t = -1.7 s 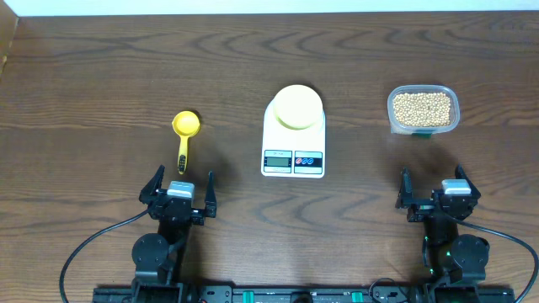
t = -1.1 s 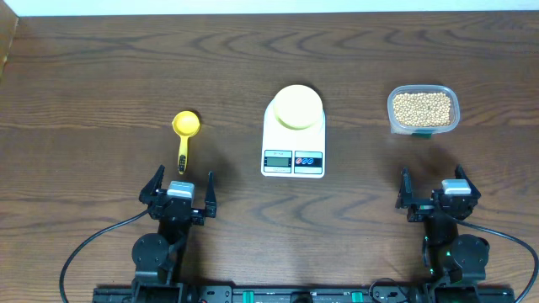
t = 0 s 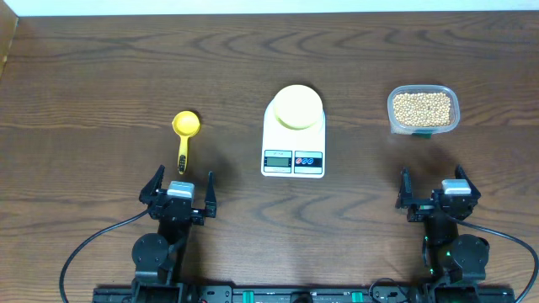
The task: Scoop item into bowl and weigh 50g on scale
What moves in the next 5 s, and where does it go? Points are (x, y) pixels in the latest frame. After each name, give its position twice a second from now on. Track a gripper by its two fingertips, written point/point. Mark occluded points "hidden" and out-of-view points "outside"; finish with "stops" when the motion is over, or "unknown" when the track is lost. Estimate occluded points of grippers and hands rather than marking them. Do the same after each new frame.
robot's left gripper: (165, 167)/(210, 174) (165, 167)/(210, 174) (165, 167)/(210, 174) (165, 167)/(210, 174) (165, 167)/(210, 174) (165, 167)/(210, 174) (166, 169)/(210, 175) (160, 148)/(206, 153) (161, 117)/(207, 117) (172, 108)/(214, 108) (172, 107)/(214, 106)

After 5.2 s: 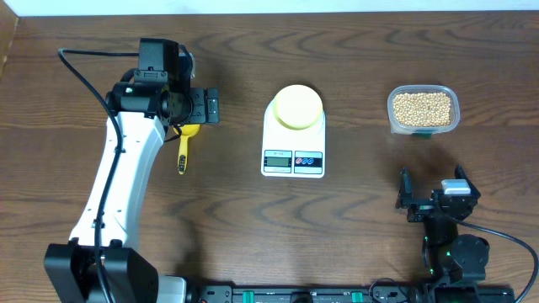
yellow measuring scoop: (185, 136) (185, 136) (185, 136) (185, 136) (185, 136) (185, 136) (185, 136) (185, 136) (187, 135) (189, 133) (180, 91)
robot's left gripper: (172, 107)/(214, 107) (159, 108)/(201, 104) (135, 105)/(177, 97) (135, 105)/(177, 97) (128, 91)/(172, 86) (152, 111)/(185, 113) (162, 120)/(183, 122) (170, 121)/(187, 123) (174, 121)/(186, 122) (181, 121)/(183, 121) (159, 76)/(161, 75)

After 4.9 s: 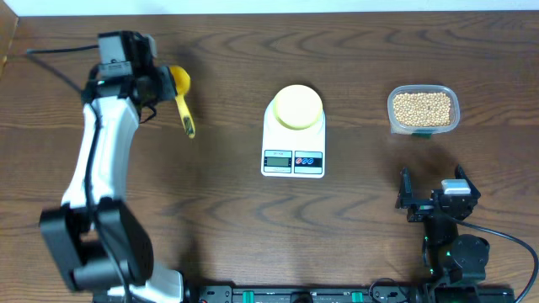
yellow measuring scoop: (180, 93) (181, 80) (195, 76) (207, 71) (212, 63) (232, 57) (253, 49) (282, 49) (308, 56) (317, 68) (320, 75)
robot's left gripper: (165, 86)/(167, 85) (163, 74)/(165, 73) (178, 68)/(179, 68) (188, 69)/(189, 68) (193, 69)/(194, 68) (200, 65)/(200, 64) (238, 49)/(238, 48) (273, 48)/(273, 47) (294, 60)/(295, 59) (299, 70)/(300, 68) (302, 79)/(303, 77)
robot's right gripper: (405, 169)/(454, 167) (405, 169)/(454, 167) (405, 169)/(454, 167) (405, 169)/(454, 167) (405, 169)/(454, 167) (399, 166)/(448, 161) (383, 161)/(428, 143) (359, 103)/(389, 80) (348, 85)/(364, 73) (315, 87)/(328, 81) (320, 84)/(331, 81)

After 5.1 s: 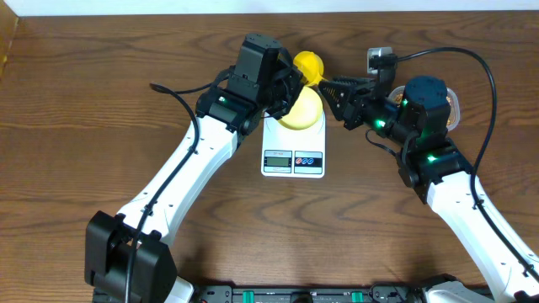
yellow measuring scoop: (321, 77) (322, 78) (322, 80) (346, 73) (382, 67) (386, 71) (384, 74) stops
robot's left gripper: (303, 79)/(304, 78) (304, 80)/(304, 78) (300, 86)/(308, 72) (274, 73)/(289, 52) (270, 103)/(287, 101) (285, 145)/(287, 146) (287, 152)/(288, 153) (292, 159)/(293, 160) (303, 157)/(304, 158) (303, 158)/(304, 159) (300, 154)/(301, 156)
robot's right gripper: (321, 84)/(331, 81) (325, 83)/(327, 82) (326, 84)/(326, 84) (348, 77)/(348, 77) (391, 68)/(391, 68) (389, 74)/(389, 74) stops

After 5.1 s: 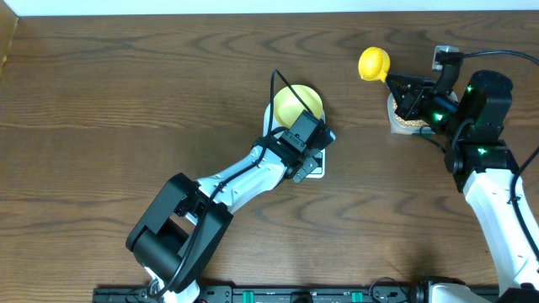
robot's left gripper: (299, 155)/(300, 156) (299, 157)/(299, 158) (299, 158)/(299, 159) (299, 158)/(300, 159) (303, 148)/(304, 149) (268, 113)/(269, 113) (249, 115)/(251, 116) (231, 120)/(234, 122) (221, 110)/(255, 137) (221, 111)/(249, 145) (217, 110)/(247, 143)

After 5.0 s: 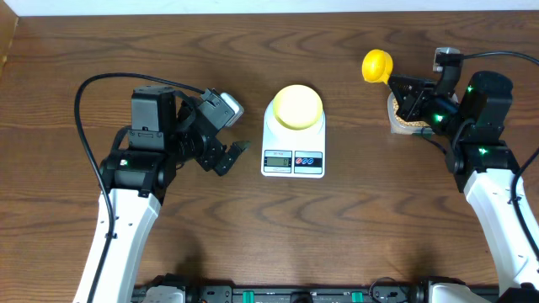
yellow measuring scoop: (387, 77) (387, 77) (387, 77) (387, 78) (388, 79) (392, 85) (414, 86) (438, 81) (443, 70) (453, 67) (467, 67)
robot's right gripper: (390, 79)/(390, 79) (390, 79)/(390, 79) (390, 79)/(390, 79) (390, 79)/(390, 79) (389, 79)/(389, 79) (395, 86)/(395, 86) (413, 90)/(413, 90) (440, 82)/(440, 82) (447, 60)/(447, 60) (449, 68)/(449, 68) (467, 66)/(467, 66)

